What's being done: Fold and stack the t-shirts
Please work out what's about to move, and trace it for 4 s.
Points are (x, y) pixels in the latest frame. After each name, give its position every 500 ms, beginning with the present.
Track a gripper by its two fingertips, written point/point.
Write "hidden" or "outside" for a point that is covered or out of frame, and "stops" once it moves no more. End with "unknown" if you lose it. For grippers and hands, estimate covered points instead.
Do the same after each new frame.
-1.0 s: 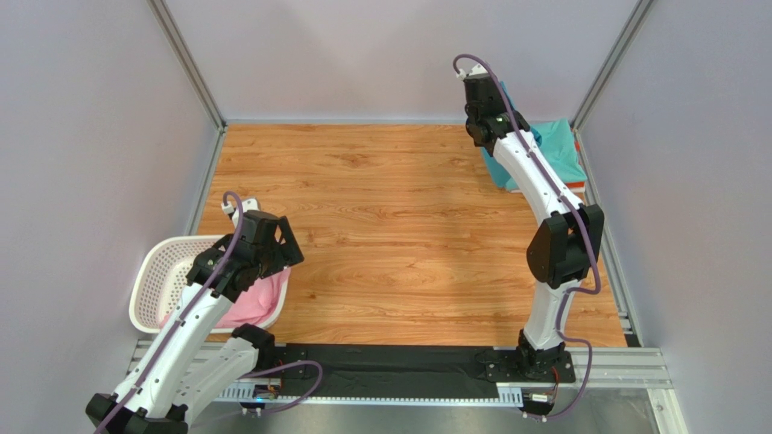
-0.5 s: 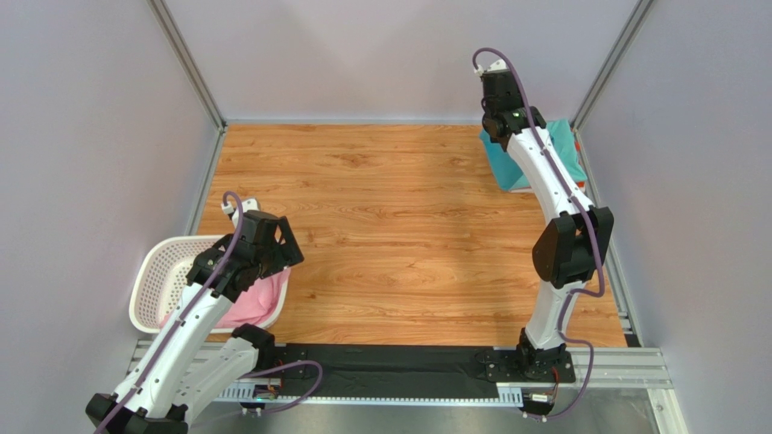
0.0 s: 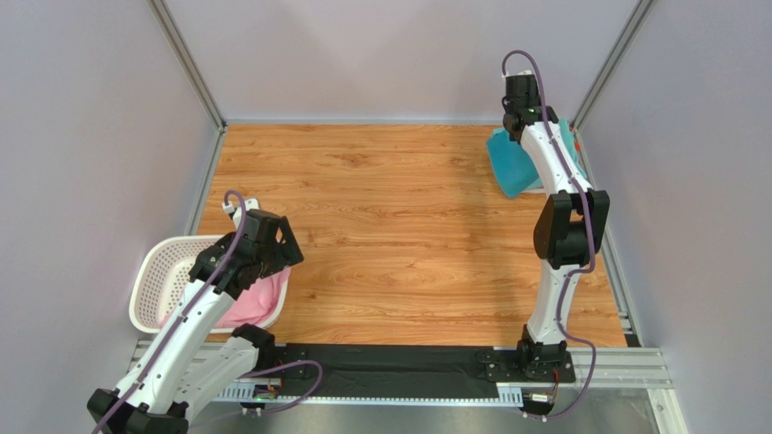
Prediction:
teal t-shirt: (522, 157) (530, 158) (534, 158) (536, 158) (536, 158) (540, 158) stops
robot's left gripper: (261, 267)/(296, 253) (260, 269)/(294, 254) (258, 269)/(293, 254) (259, 262)/(294, 247) (263, 258)/(297, 243) (266, 254)/(300, 238) (267, 252)/(301, 237) (273, 248)/(307, 233) (278, 259)/(309, 244)
robot's right gripper: (545, 133)/(545, 133) (563, 139)/(563, 139) (558, 148)/(583, 148) (546, 130)/(581, 135) (527, 137)/(558, 145) (539, 145)/(569, 155) (540, 139)/(569, 150) (543, 153)/(574, 171) (509, 230)/(536, 247)

